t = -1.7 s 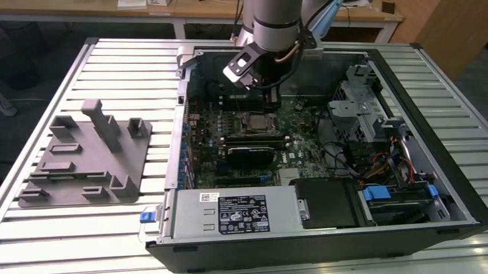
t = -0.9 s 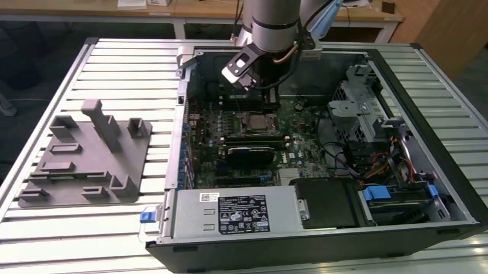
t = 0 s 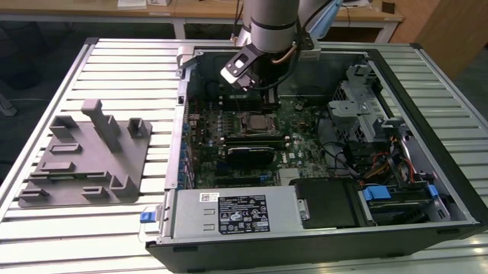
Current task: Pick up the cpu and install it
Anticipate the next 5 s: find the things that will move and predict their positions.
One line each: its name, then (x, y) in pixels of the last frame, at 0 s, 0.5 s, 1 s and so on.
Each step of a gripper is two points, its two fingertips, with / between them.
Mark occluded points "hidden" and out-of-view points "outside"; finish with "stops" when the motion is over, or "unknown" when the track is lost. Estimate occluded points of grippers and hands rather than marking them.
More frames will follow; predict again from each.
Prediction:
metal CPU socket cover: (267, 116) (266, 116) (266, 117) (265, 117) (265, 117) (263, 118) (261, 120) stops

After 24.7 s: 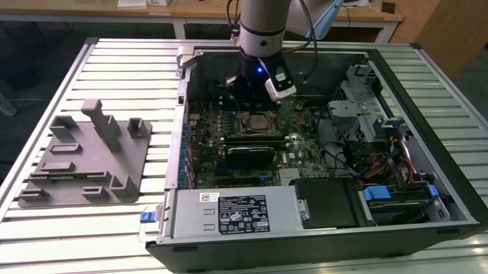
gripper: (251, 112)/(251, 112) (252, 113)/(251, 113) (252, 116)/(251, 116) (252, 117)/(252, 117) (250, 118)/(250, 118) (249, 119)/(249, 119) stops

